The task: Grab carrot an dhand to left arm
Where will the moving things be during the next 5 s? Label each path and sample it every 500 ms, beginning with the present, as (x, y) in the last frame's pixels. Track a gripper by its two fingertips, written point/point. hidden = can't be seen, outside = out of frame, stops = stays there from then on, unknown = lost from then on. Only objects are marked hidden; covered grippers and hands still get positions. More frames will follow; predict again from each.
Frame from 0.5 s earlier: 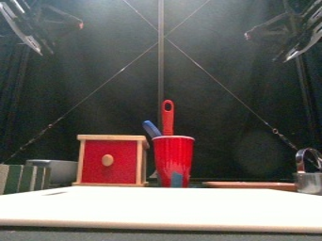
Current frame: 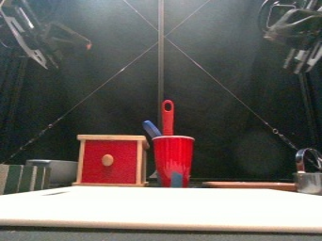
orange toy carrot: hidden hidden hidden hidden hidden hidden hidden (289, 136) (217, 115) (174, 98) (161, 90)
left gripper: (91, 44)/(89, 48) (92, 52)/(91, 55) (94, 59)/(92, 63) (95, 66)/(93, 70) (94, 72)/(92, 75) (93, 77)/(91, 81) (92, 77)/(94, 87) (92, 77)/(94, 88) (99, 71)/(101, 87) (116, 69)/(117, 95) (143, 75)/(141, 98)
right gripper: (265, 35)/(270, 40) outside outside outside outside outside outside (268, 121)/(287, 122) (205, 100)/(221, 107) (165, 82)/(179, 91) (152, 74)/(167, 83)

